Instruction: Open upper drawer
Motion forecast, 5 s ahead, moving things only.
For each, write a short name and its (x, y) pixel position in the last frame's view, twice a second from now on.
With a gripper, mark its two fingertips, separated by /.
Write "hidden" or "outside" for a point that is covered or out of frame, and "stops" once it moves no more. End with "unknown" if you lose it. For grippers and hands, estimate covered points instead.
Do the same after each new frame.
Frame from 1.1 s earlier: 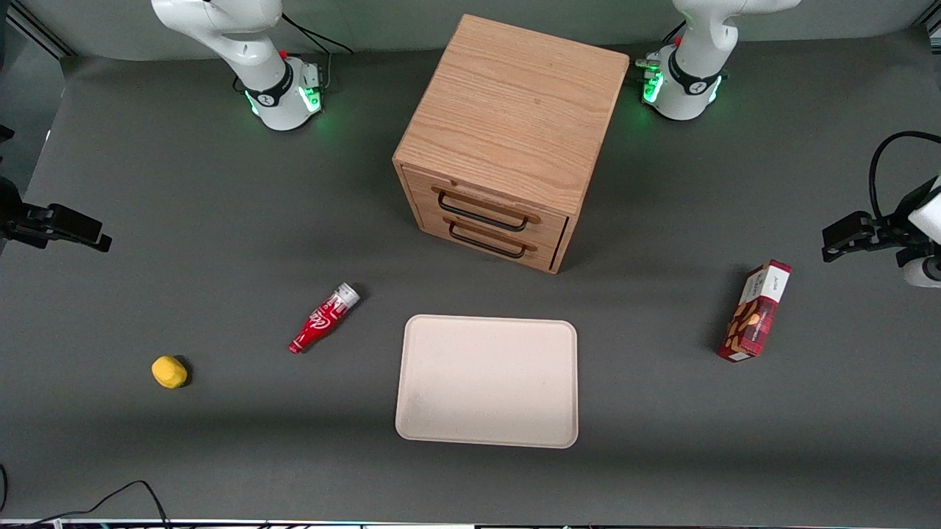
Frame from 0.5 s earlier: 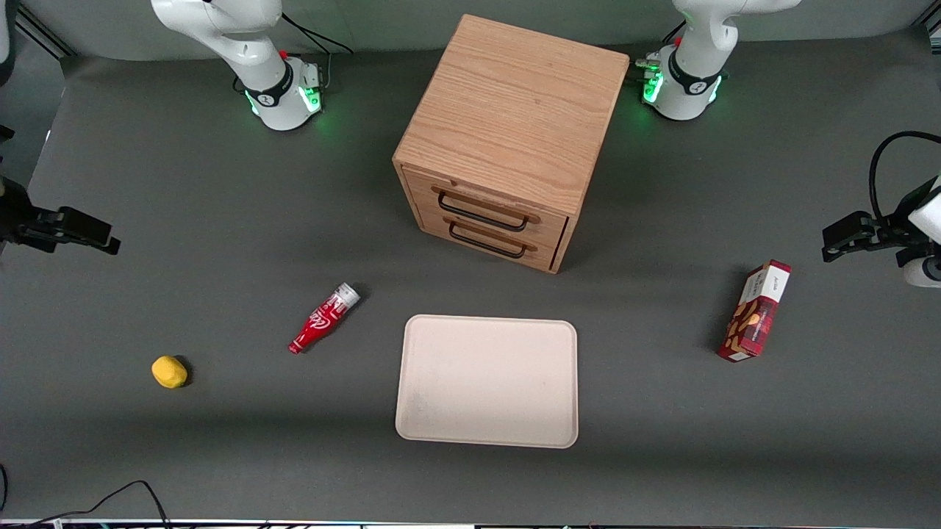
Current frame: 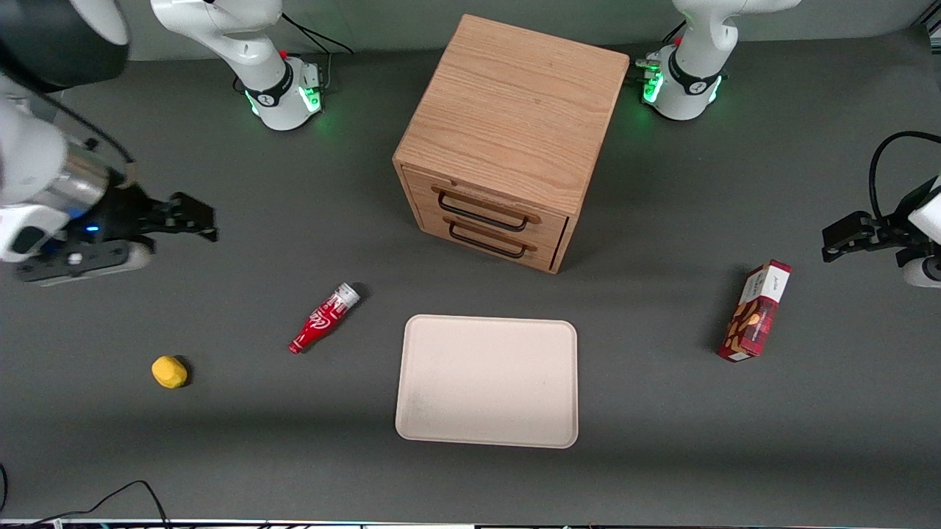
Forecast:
upper wooden drawer with black handle: (507, 148) (507, 148) (507, 148) (507, 148) (507, 149) (506, 151) (496, 174) (484, 199) (470, 228) (459, 247) (454, 255)
gripper: (157, 248)/(214, 237) (291, 251)/(340, 226) (387, 256)/(428, 225) (445, 240)/(480, 207) (459, 245)/(492, 214) (455, 250)/(488, 218) (434, 274)/(467, 242) (408, 299)/(442, 267) (381, 323)/(416, 291) (360, 340)/(396, 308) (354, 335)/(394, 309)

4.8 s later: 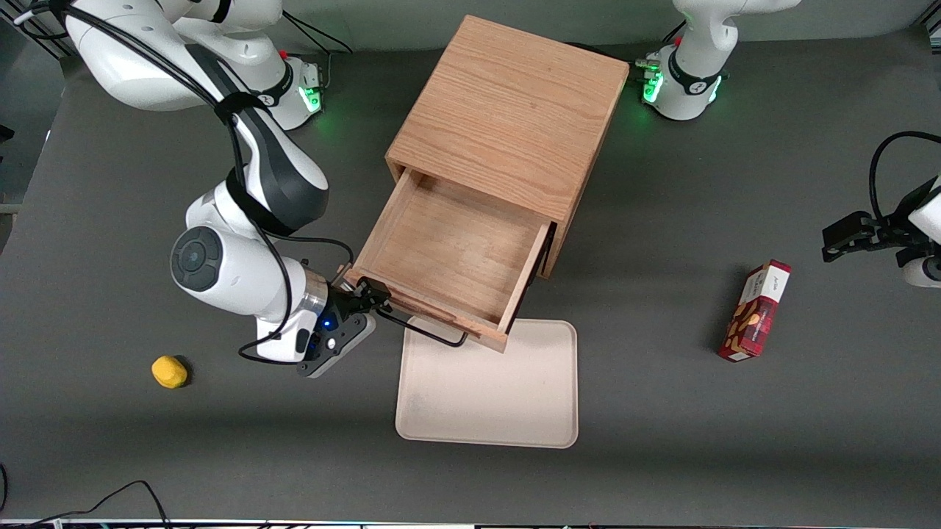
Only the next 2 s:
gripper: (351, 342)/(389, 310) (344, 308)/(390, 290) (169, 230)/(229, 224) (32, 214)/(90, 221) (14, 217)/(66, 226)

